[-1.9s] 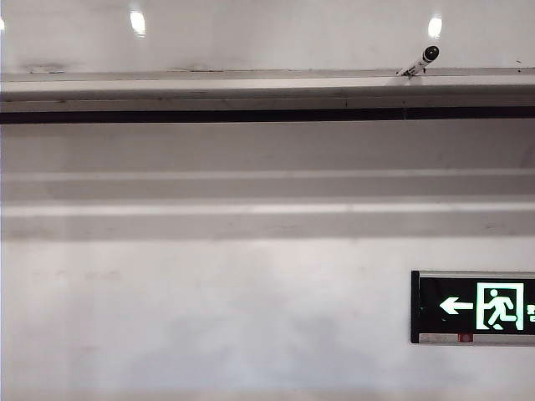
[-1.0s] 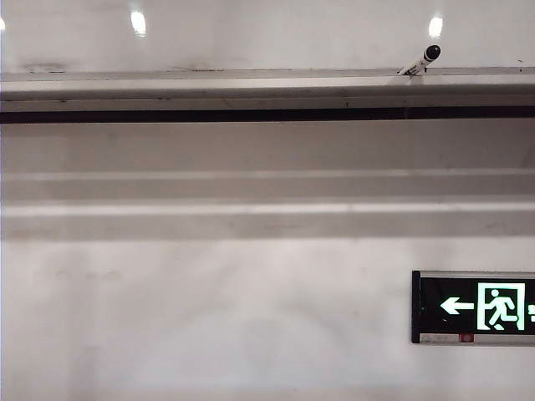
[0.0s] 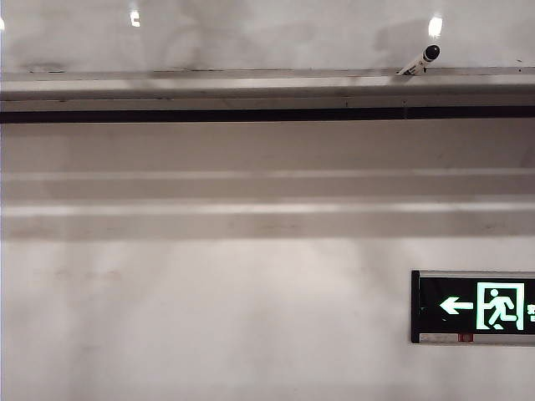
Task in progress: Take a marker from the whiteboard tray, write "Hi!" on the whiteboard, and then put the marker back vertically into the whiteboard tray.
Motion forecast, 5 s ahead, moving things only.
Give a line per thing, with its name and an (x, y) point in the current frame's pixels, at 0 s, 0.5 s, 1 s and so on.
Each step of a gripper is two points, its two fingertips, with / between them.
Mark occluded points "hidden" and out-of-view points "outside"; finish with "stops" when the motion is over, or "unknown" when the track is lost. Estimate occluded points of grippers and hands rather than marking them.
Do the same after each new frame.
white marker with black ends: (417, 64) (417, 64) (417, 64) (417, 64) (418, 64) (418, 50) (412, 1) hidden hidden hidden hidden
robot's right gripper: outside outside/(438, 8) (386, 59)/(431, 63) (398, 68)/(437, 71) (408, 70)/(419, 72) (411, 58)/(421, 59) outside outside outside outside outside

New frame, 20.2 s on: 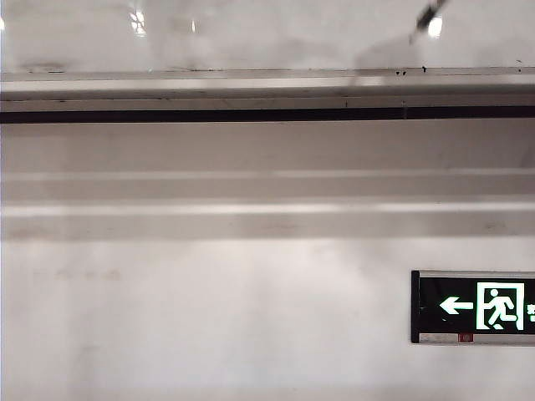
white marker with black ends: (440, 2) (457, 18) (453, 31) (448, 48) (442, 62) (439, 64) (435, 64) (433, 65) (433, 64) (436, 63) (437, 63)
robot's right gripper: outside (459, 16)/(469, 17) (455, 41)/(465, 42) (446, 51)/(455, 52) (441, 62)/(451, 63) (437, 65)/(446, 66) (428, 71)/(437, 72) (428, 71)/(437, 71) (408, 67)/(447, 70) (406, 42)/(440, 47) outside

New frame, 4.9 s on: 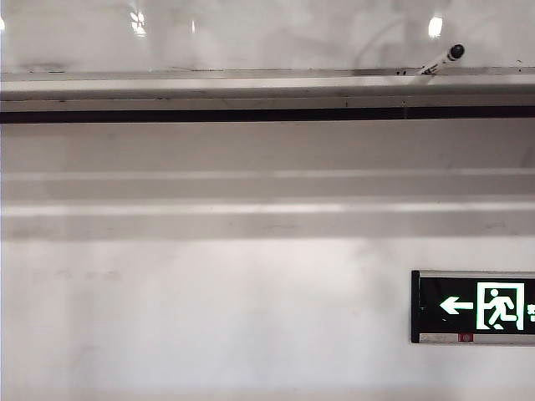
white marker with black ends: (440, 63) (428, 63) (430, 64) (436, 65) (428, 65) stops
robot's left gripper: outside outside outside outside (26, 43)/(26, 43) (27, 100)/(27, 100) outside outside outside stops

